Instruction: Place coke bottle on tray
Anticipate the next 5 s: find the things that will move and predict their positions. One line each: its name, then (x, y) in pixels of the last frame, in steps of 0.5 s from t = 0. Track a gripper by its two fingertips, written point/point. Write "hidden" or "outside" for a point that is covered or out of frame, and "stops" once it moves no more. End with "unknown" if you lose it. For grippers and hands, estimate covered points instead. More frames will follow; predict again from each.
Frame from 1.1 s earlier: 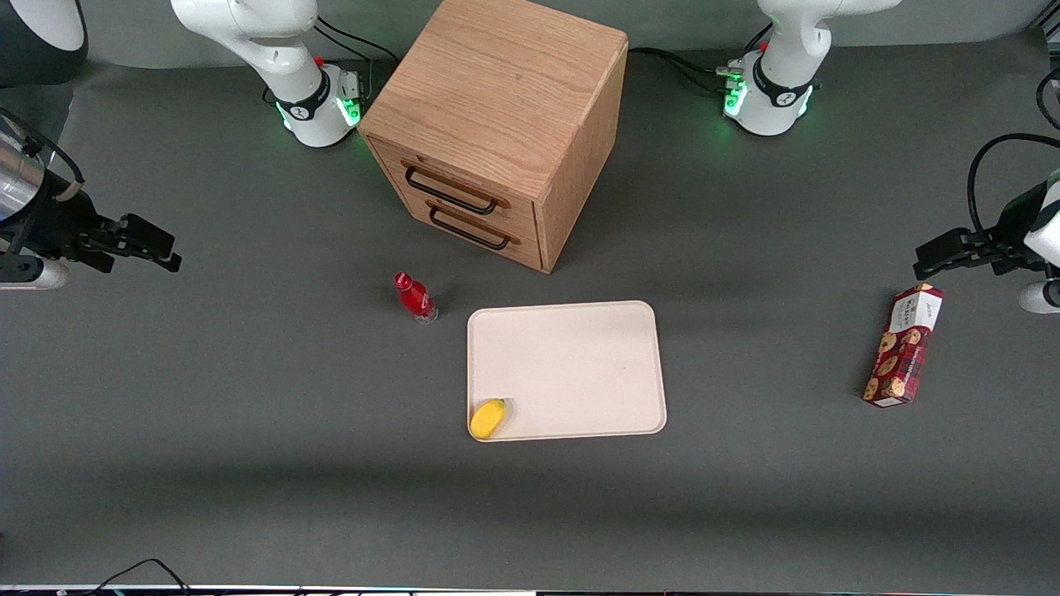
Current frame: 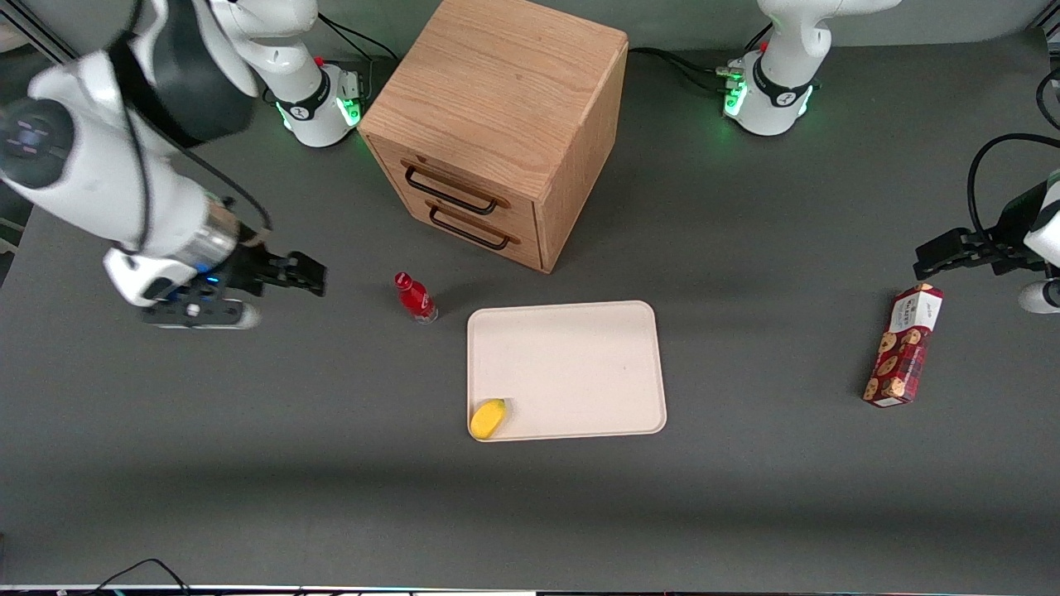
red coke bottle: (416, 298) (416, 298) (416, 298) (416, 298) (416, 298) (416, 298) (416, 298) (408, 300) (391, 304) (372, 304) (403, 301)
gripper: (262, 290)/(318, 290) (358, 298)/(409, 299) (371, 287)/(418, 288) (374, 285)/(421, 287) (379, 286)/(425, 288) (383, 287)/(427, 289) (393, 289)/(421, 291) (400, 290)/(416, 291) (386, 291)/(404, 292) (338, 287)/(360, 288) (361, 280)/(382, 282)

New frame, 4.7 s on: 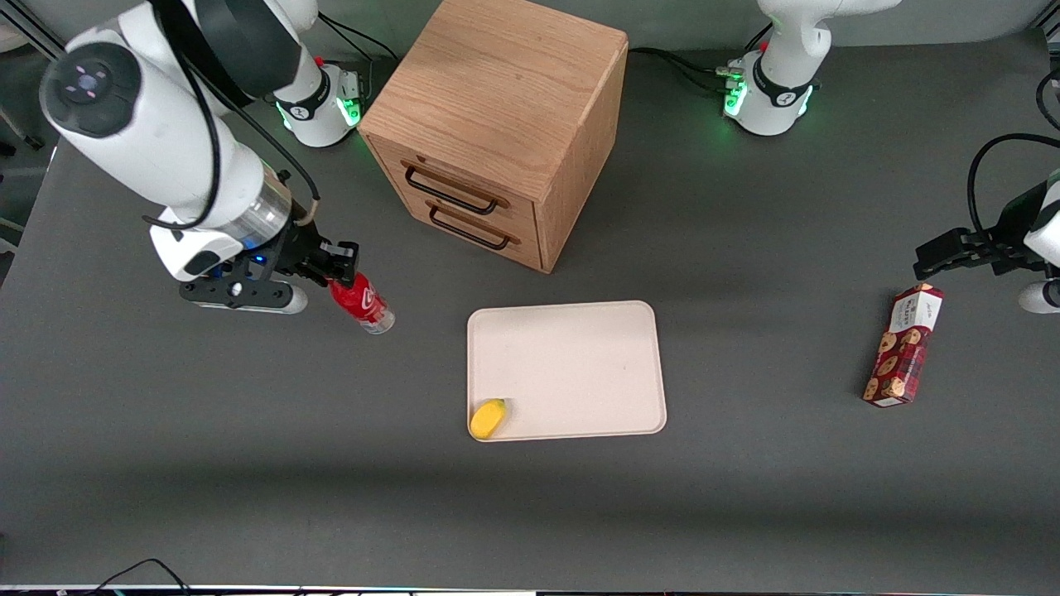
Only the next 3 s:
red coke bottle: (361, 301) (436, 303) (482, 323) (482, 342) stops
gripper: (331, 281)/(352, 282) (415, 287)/(436, 289) (473, 314)/(492, 317) (470, 331)/(488, 335) (470, 333)/(487, 337) (467, 338)/(488, 344) (440, 343)/(489, 357)

